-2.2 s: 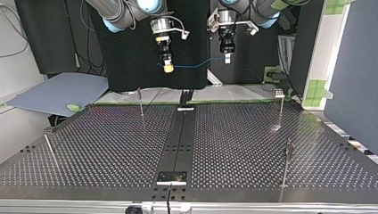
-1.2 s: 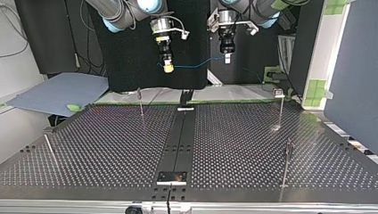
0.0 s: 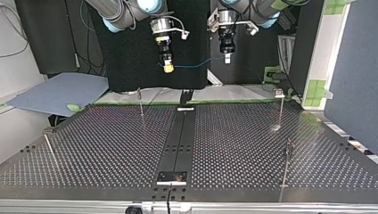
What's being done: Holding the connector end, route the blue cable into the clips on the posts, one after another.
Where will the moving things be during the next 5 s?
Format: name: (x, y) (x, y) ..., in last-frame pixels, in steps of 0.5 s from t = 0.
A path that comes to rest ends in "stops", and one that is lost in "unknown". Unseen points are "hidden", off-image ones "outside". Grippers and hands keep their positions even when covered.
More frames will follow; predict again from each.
blue cable: (209, 60) (209, 60) (209, 60) (209, 60) (209, 60) (209, 60) (210, 60) (213, 59) (213, 59) (215, 62) (220, 70)
robot's left gripper: (227, 62) (227, 62) (227, 62) (227, 62) (227, 62) (227, 62) (227, 62) (227, 58) (227, 56) (229, 60) (236, 68)
robot's right gripper: (169, 68) (169, 68) (169, 68) (169, 68) (169, 68) (169, 68) (169, 68) (179, 66) (177, 64) (181, 71) (179, 79)

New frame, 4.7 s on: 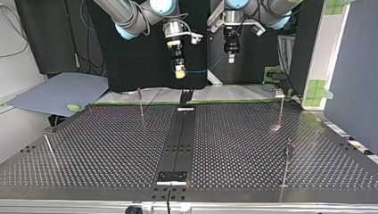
blue cable: (217, 64) (222, 74) (229, 82) (236, 88) (242, 95) (248, 102) (253, 108) (258, 115) (263, 121) (266, 126) (268, 130)
robot's left gripper: (232, 61) (238, 73) (245, 81) (256, 88) (263, 94) (270, 102) (286, 112) (294, 125) (299, 129) (302, 137) (307, 141)
robot's right gripper: (181, 74) (183, 82) (187, 89) (196, 97) (205, 105) (209, 109) (217, 118) (220, 122) (224, 129) (224, 133) (226, 138)

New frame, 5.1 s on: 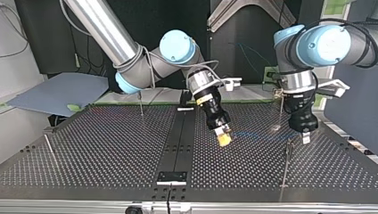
blue cable: (269, 131) (270, 134) (270, 133) (269, 134) (271, 138) (272, 141) stops
robot's left gripper: (306, 141) (305, 147) (309, 151) (304, 153) (307, 162) (310, 167) (307, 167) (304, 171) (307, 173) (306, 171) (309, 164)
robot's right gripper: (226, 138) (227, 138) (226, 138) (219, 142) (218, 148) (215, 153) (212, 154) (211, 164) (206, 164) stops

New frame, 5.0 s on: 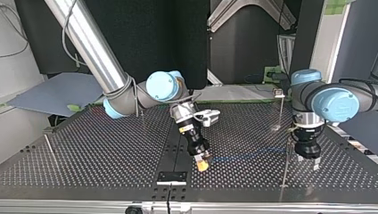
robot's left gripper: (309, 164) (296, 145) (300, 129) (295, 121) (289, 120) (287, 130) (291, 131) (299, 128) (299, 128) (281, 129) (258, 137)

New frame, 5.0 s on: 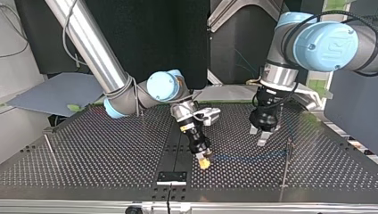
robot's left gripper: (258, 137) (247, 153) (258, 158) (255, 158) (259, 162) (264, 169) (262, 168) (262, 169) (264, 170) stops

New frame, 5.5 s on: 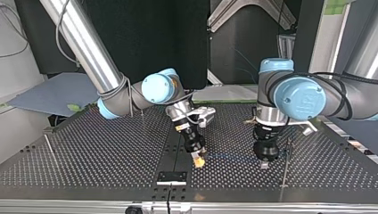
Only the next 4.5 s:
blue cable: (268, 144) (266, 139) (267, 133) (266, 128) (265, 126) (264, 124) (263, 122) (260, 120) (256, 118) (254, 118)
robot's left gripper: (264, 166) (243, 150) (227, 136) (220, 125) (213, 118) (206, 109) (205, 102) (198, 97) (194, 92) (187, 91)
robot's right gripper: (202, 159) (195, 150) (186, 134) (183, 124) (182, 116) (176, 107) (170, 100) (166, 89) (161, 84) (154, 80)

